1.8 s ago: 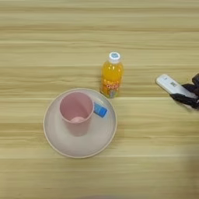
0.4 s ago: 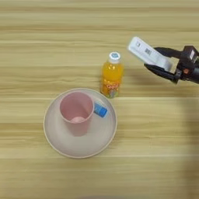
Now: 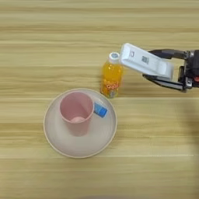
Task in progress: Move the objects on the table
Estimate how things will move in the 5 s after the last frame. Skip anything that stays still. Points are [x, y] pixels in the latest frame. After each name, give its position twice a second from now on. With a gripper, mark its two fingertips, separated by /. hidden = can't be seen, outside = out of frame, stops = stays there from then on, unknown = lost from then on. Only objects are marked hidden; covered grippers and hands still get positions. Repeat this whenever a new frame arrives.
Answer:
white remote control: [146, 62] [147, 97] [146, 110] [144, 118] [143, 121] stops
black two-finger gripper: [142, 75]/[147, 52] [145, 107]/[146, 86] [144, 119]/[144, 100] [142, 128]/[142, 109] [140, 132]/[140, 110] [137, 123]/[139, 97] [131, 101]/[137, 75] [117, 78]/[128, 55] [107, 75]/[120, 52] [99, 77]/[112, 54] [100, 74]/[113, 55]

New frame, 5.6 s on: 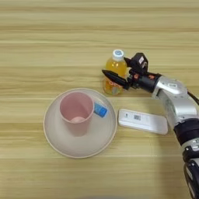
orange juice bottle: [115, 74] [145, 58] [182, 55] [185, 54] [185, 55] stops
black two-finger gripper: [102, 71]/[114, 55] [134, 50]/[151, 41] [172, 45]/[190, 41] [174, 34]/[197, 27] [166, 22]/[193, 17] [159, 10]/[189, 8] [151, 6]/[182, 4] [139, 37]/[163, 23] [127, 67]/[145, 42] [125, 111]/[131, 76] [110, 130]/[113, 93]

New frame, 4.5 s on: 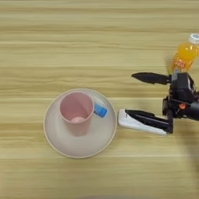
pink cup: [77, 113] [77, 113] [77, 113] [77, 113] [82, 102] [95, 73] [114, 44] [133, 64] [136, 64] stops
black two-finger gripper: [125, 111]/[131, 76] [110, 130]/[113, 93] [99, 134]/[102, 99] [81, 136]/[87, 100] [75, 120]/[84, 87] [83, 86]/[98, 60] [97, 52]/[118, 32] [119, 66]/[140, 53] [121, 67]/[143, 54] [121, 55]/[143, 42] [119, 42]/[142, 28]

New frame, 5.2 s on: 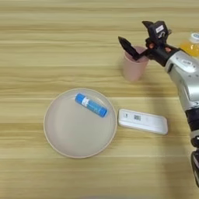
white remote control: [143, 122] [143, 122] [143, 122] [143, 122] [143, 122] [143, 122] [143, 122] [143, 122] [146, 122] [152, 124] [160, 128]
round beige plate: [80, 123] [80, 123] [80, 123] [80, 123] [80, 123] [80, 123] [80, 123] [80, 123] [85, 121] [95, 117] [104, 113]
blue glue stick: [91, 105] [91, 105] [91, 105] [91, 105] [91, 105] [91, 105] [91, 106] [91, 106] [95, 105] [106, 101] [114, 99]
black two-finger gripper: [118, 37]/[142, 22] [114, 43]/[136, 23] [107, 78]/[123, 52] [98, 122]/[109, 90] [91, 139]/[102, 106] [80, 134]/[93, 102] [73, 128]/[88, 100] [74, 127]/[89, 99] [85, 127]/[99, 99] [104, 123]/[118, 94] [115, 121]/[130, 92]

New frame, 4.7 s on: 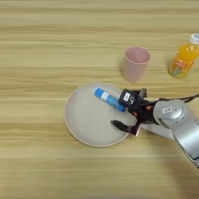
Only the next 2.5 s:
white remote control: [156, 125] [163, 130] [164, 128] stops
round beige plate: [100, 114] [106, 112] [107, 109] stops
blue glue stick: [110, 100] [117, 98] [114, 101] [107, 106] [99, 112] [96, 114]
black two-finger gripper: [111, 121]/[126, 92] [117, 120]/[133, 92] [110, 102]/[128, 80] [116, 75]/[139, 58] [147, 41]/[177, 34] [174, 24]/[197, 24]

